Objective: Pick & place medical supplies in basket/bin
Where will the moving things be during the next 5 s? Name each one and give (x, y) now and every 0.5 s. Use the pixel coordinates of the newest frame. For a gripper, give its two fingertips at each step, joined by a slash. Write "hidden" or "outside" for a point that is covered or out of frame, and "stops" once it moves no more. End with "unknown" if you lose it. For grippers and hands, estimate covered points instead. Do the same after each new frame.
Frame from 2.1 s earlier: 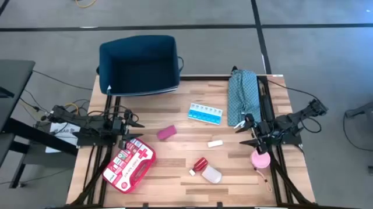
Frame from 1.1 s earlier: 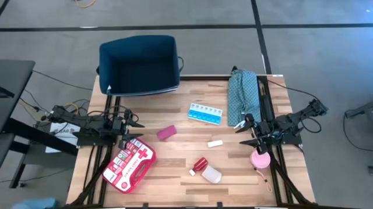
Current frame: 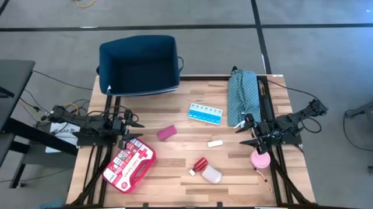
robot's left gripper: (145, 127)/(144, 134) (145, 127)/(144, 134) (145, 127)/(144, 134) (145, 127)/(144, 134) (145, 127)/(144, 134) (144, 120)/(143, 127) (139, 107)/(140, 111) (134, 109)/(131, 114) (137, 118)/(133, 125) (162, 126)/(162, 132) (154, 148)/(158, 152)

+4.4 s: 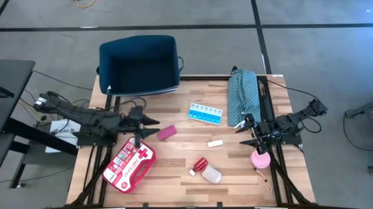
red first aid kit: (129, 165) (129, 165) (129, 165) (129, 165) (129, 165) (129, 165) (129, 165) (128, 163) (149, 159) (159, 118) (153, 65)
robot's left gripper: (161, 123)/(161, 129) (155, 140)/(159, 145) (146, 172)/(152, 176) (140, 170)/(146, 174) (141, 171)/(147, 175) (144, 169)/(148, 175) (144, 168)/(148, 173) (145, 166)/(148, 169) (160, 168)/(161, 169) (170, 137)/(171, 138) (169, 82)/(170, 84)
robot's right gripper: (239, 142)/(235, 133) (239, 142)/(236, 132) (241, 135)/(239, 124) (240, 130)/(239, 119) (237, 132)/(236, 122) stops

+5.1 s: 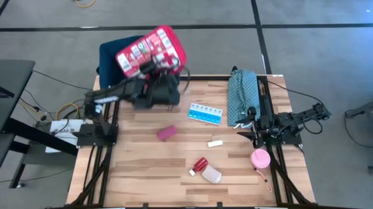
red first aid kit: (152, 55) (147, 64) (148, 72) (150, 75) (151, 75) (152, 75) (143, 70) (141, 64) (145, 73) (149, 81) (150, 88)
navy fabric basket: (139, 66) (139, 66) (139, 71) (140, 75) (142, 79) (144, 86) (139, 67) (142, 65) (144, 70) (147, 74) (149, 80)
robot's left gripper: (166, 74)/(167, 75) (155, 71)/(155, 72) (158, 88)/(158, 89) (157, 86)/(157, 88) (160, 93)/(160, 95) (157, 85)/(158, 87) (151, 82)/(152, 83) (150, 76)/(150, 78) (153, 76)/(153, 77) (154, 89)/(154, 90) (153, 92)/(154, 94)

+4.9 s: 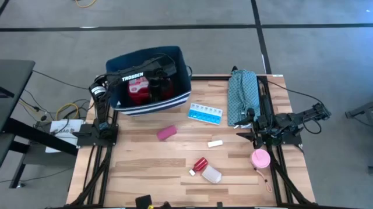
magenta bandage roll: (167, 132) (167, 132) (167, 132) (167, 132) (167, 132) hidden hidden hidden (173, 143) (180, 151) (188, 158)
robot's left gripper: (153, 95)/(153, 97) (153, 94)/(154, 98) (156, 82)/(158, 87) (168, 73)/(170, 78) (176, 107)/(178, 113) (167, 135)/(169, 140) (165, 130)/(167, 135) (167, 130)/(169, 135) (177, 143)/(177, 143) (186, 144)/(186, 144) (189, 178)/(189, 178)

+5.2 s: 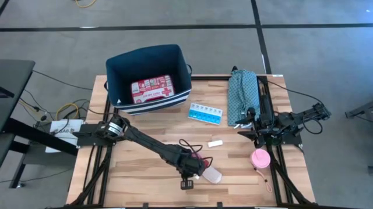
robot's left gripper: (190, 175)/(190, 175) (186, 164)/(186, 164) (189, 164)/(189, 164) (191, 160)/(192, 162) (191, 154)/(193, 160) (190, 154)/(192, 160) (190, 155)/(191, 157) (181, 140)/(181, 140) (187, 145)/(187, 146) (189, 152)/(192, 159) (191, 157)/(193, 164)

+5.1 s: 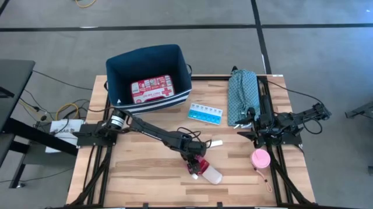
magenta bandage roll: (195, 163) (194, 160) (194, 157) hidden hidden (161, 78) stops
robot's left gripper: (193, 159)/(196, 166) (191, 161)/(192, 165) (185, 141)/(186, 143) (167, 82)/(169, 84) (160, 69)/(162, 71) (163, 76)/(166, 80) (167, 72)/(171, 79) (165, 68)/(170, 74) (162, 90)/(166, 97) (162, 124)/(163, 132) (153, 136)/(154, 143)

